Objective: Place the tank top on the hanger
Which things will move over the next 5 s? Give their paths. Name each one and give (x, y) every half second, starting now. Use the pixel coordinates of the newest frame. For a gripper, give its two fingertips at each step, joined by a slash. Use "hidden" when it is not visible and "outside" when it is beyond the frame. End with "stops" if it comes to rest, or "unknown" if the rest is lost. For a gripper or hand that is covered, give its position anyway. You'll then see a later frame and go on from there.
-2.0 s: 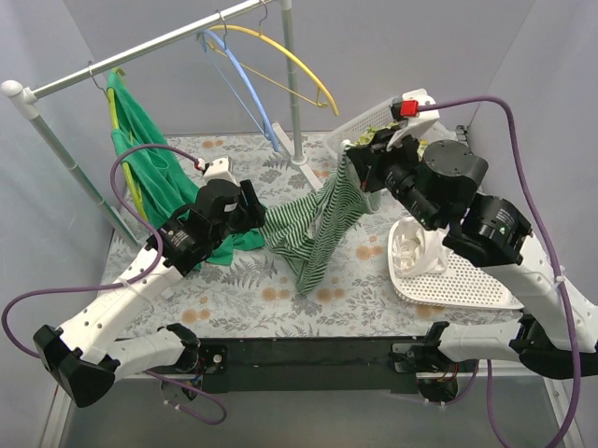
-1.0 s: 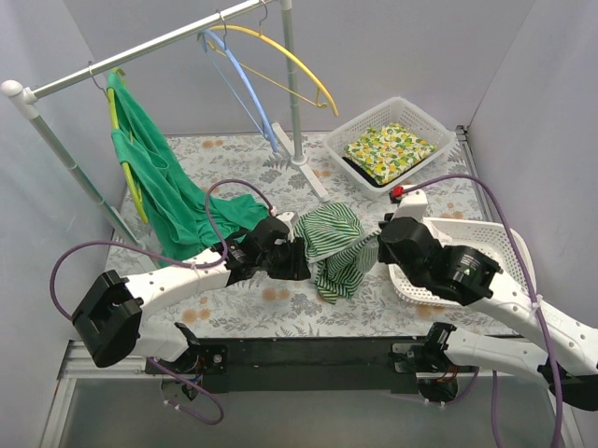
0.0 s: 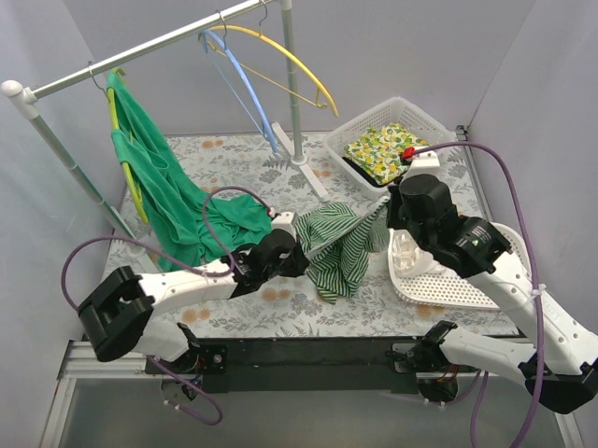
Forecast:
green and white striped tank top: (337, 244) (327, 219) (318, 187) (313, 250) stops
robot's left gripper: (306, 261)/(308, 261) (286, 165)/(289, 165) (272, 152)/(274, 152) (268, 260)/(288, 262) (264, 170)/(288, 169) (255, 77)/(289, 71) (236, 68)/(264, 64) (229, 84)/(254, 80) (233, 85)/(255, 82) (235, 92)/(252, 90) (234, 90)/(239, 90)
robot's right gripper: (390, 203)/(390, 203) (386, 130)/(386, 130) (382, 119)/(382, 119) (349, 275)/(363, 273) (350, 267)/(366, 265) (348, 269)/(364, 266) (347, 272)/(362, 269) stops

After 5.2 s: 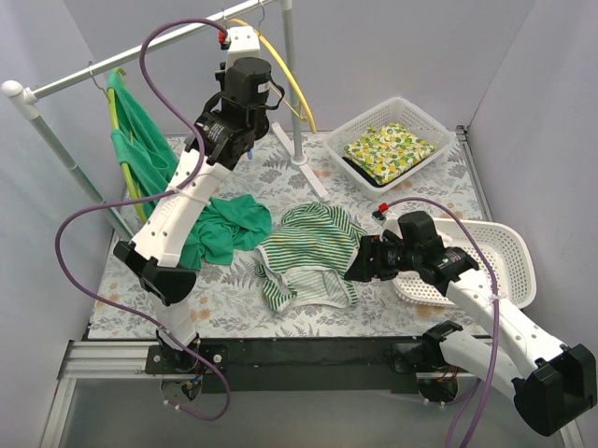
blue hanger: (236, 88) (226, 92) (215, 98) (217, 136) (224, 180) (242, 228) (259, 248) (264, 255) (266, 260) stops
yellow hanger: (275, 68) (269, 70) (262, 73) (261, 72) (261, 72) (265, 72) (269, 72) (272, 70) (273, 68) (273, 66) (272, 64)
robot's left gripper: (234, 90)/(239, 90) (229, 82)/(234, 81) (209, 77)/(215, 76) (205, 104)/(211, 103) (201, 140)/(207, 140) (221, 200)/(226, 200) (236, 236)/(240, 238) (247, 253)/(250, 256) (245, 258)/(248, 261) (246, 265)/(249, 268) (246, 267)/(249, 271)
robot's right gripper: (345, 275)/(360, 273) (344, 275)/(359, 273) (343, 272)/(357, 269) (342, 271)/(357, 268) (342, 268)/(358, 265) (345, 263)/(361, 260) (351, 269)/(365, 266) (345, 289)/(354, 286) (343, 295)/(351, 292) (353, 285)/(353, 285) (351, 272)/(353, 272)

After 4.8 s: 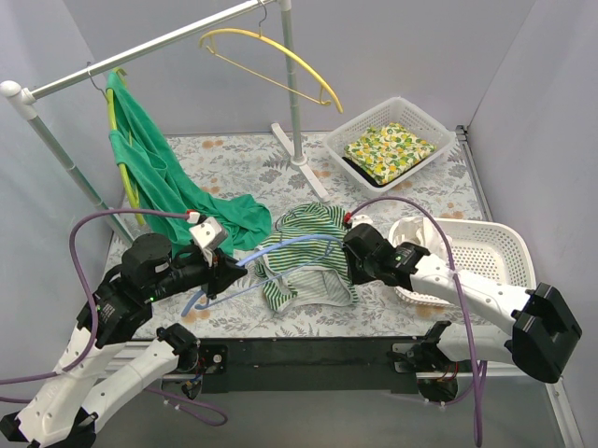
green and white striped tank top: (310, 254) (310, 254) (310, 254) (312, 252) (312, 251) (312, 248) (314, 246) (316, 248) (320, 250) (322, 253) (323, 255)
blue hanger: (267, 263) (268, 262) (270, 267) (272, 268) (279, 264) (292, 258) (305, 241) (313, 240) (325, 241) (337, 245) (347, 253)
robot's left gripper: (245, 266)/(248, 270) (244, 265)/(247, 269) (248, 270)/(250, 274) (250, 272)/(252, 275) (260, 265)/(262, 269) (274, 259)/(276, 262) (290, 245)/(292, 248) (303, 246)/(305, 249) (311, 245)/(313, 248) (297, 223)/(315, 231) (274, 252)/(292, 250)
robot's right gripper: (349, 275)/(352, 274) (345, 293)/(352, 291) (354, 278)/(354, 278) (361, 266)/(361, 266) (356, 254)/(356, 254) (345, 222)/(345, 222) (342, 217)/(342, 217) (340, 214)/(352, 208) (329, 215)/(339, 210) (338, 219)/(338, 219) (343, 228)/(343, 228)

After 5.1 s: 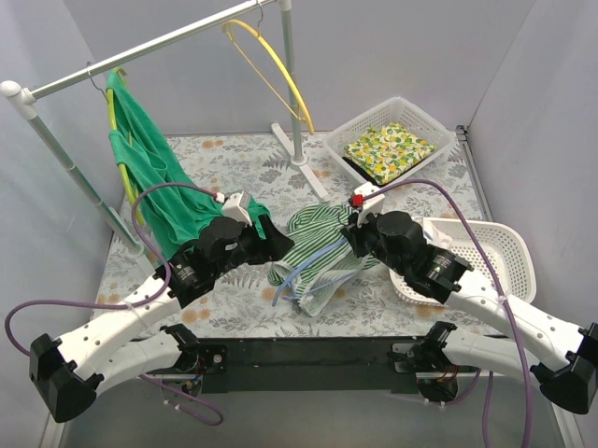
green and white striped tank top: (323, 256) (324, 256) (324, 256) (324, 256) (328, 255) (331, 255) (331, 254) (330, 250) stops
blue hanger: (348, 254) (351, 255) (351, 256) (352, 255) (360, 252) (367, 248) (370, 246) (368, 238) (364, 229) (362, 215) (346, 222)
yellow hanger: (273, 70) (271, 71) (269, 71) (266, 72) (264, 72) (261, 72) stops
robot's left gripper: (273, 245)/(293, 242) (287, 290)/(296, 289) (293, 298)/(303, 298) (300, 292)/(301, 292) (288, 283)/(289, 283) (278, 279)/(280, 279) (274, 272)/(276, 272) (280, 255)/(281, 255) (293, 224)/(294, 224) (286, 219)/(300, 217) (294, 216)/(309, 220)
robot's right gripper: (343, 227)/(343, 227) (343, 229)/(343, 229) (343, 230)/(343, 230) (345, 228)/(345, 228) (355, 223)/(355, 223) (364, 220)/(364, 220) (366, 218)/(366, 218) (364, 209)/(364, 209) (357, 198)/(357, 198) (362, 185)/(362, 185) (342, 192)/(342, 192)

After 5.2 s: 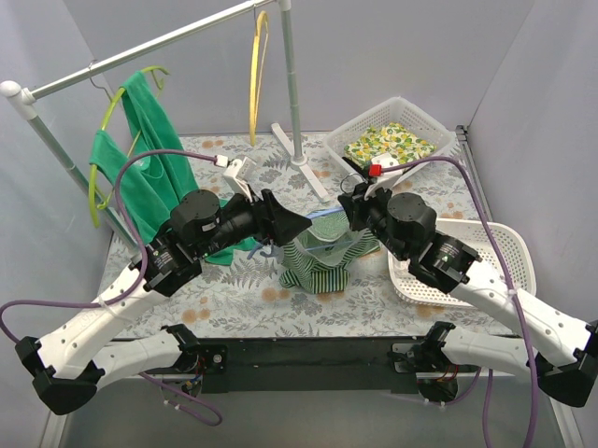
green and white striped tank top: (328, 247) (332, 235) (324, 239) (315, 262) (314, 267) (314, 268) (312, 268) (306, 262) (282, 239) (266, 215) (255, 192)
blue hanger: (341, 225) (349, 194) (340, 185) (314, 215) (304, 223) (299, 226) (292, 226) (274, 222) (244, 199) (234, 166) (233, 132)
yellow hanger: (258, 73) (263, 73) (263, 73) (268, 72) (269, 72) (266, 72) (269, 72) (274, 71) stops
robot's left gripper: (295, 215)/(311, 221) (290, 191)/(301, 209) (234, 163)/(245, 192) (241, 217)/(255, 230) (260, 240)/(272, 249) (262, 251)/(268, 255) (262, 258)/(265, 260) (245, 252)/(249, 253) (221, 222)/(226, 221) (216, 179)/(221, 177) (228, 145)/(234, 143)
robot's right gripper: (341, 194)/(341, 194) (350, 152)/(350, 152) (336, 139)/(336, 139) (312, 184)/(312, 184) (301, 192)/(301, 192) (297, 194)/(297, 194) (290, 200)/(295, 194) (294, 202)/(309, 188) (309, 198)/(326, 187) (309, 201)/(325, 190) (308, 203)/(324, 191)

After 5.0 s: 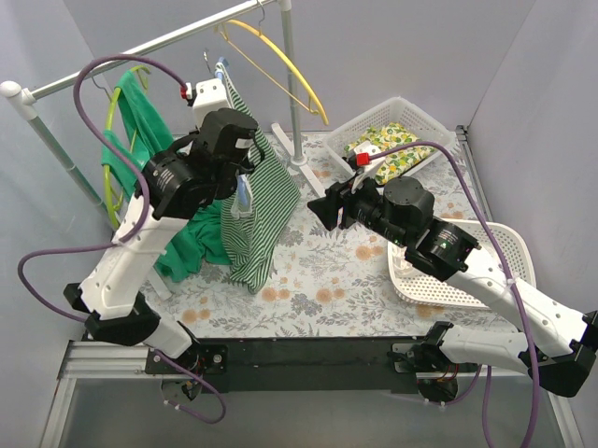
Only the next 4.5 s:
green and white striped tank top: (254, 191) (242, 174) (228, 168) (219, 165) stops
blue hanger: (233, 131) (218, 114) (199, 106) (189, 106) (188, 115) (189, 120) stops
yellow hanger: (275, 67) (273, 67) (273, 66) (267, 59) (269, 60) (270, 62) (267, 62) stops
robot's left gripper: (229, 151)/(235, 149) (214, 122)/(220, 120) (199, 113)/(205, 111) (185, 116)/(190, 114) (186, 125)/(192, 122) (164, 129)/(201, 113) (176, 117)/(220, 104) (230, 119)/(269, 113) (281, 174)/(318, 174) (291, 231)/(325, 236)
robot's right gripper: (308, 202)/(324, 191) (308, 204)/(324, 193) (303, 207)/(319, 195) (301, 209)/(316, 199) (301, 210)/(316, 200) (301, 211)/(316, 200) (308, 217)/(325, 205) (331, 215)/(354, 203) (356, 218)/(381, 211) (355, 238)/(381, 235)

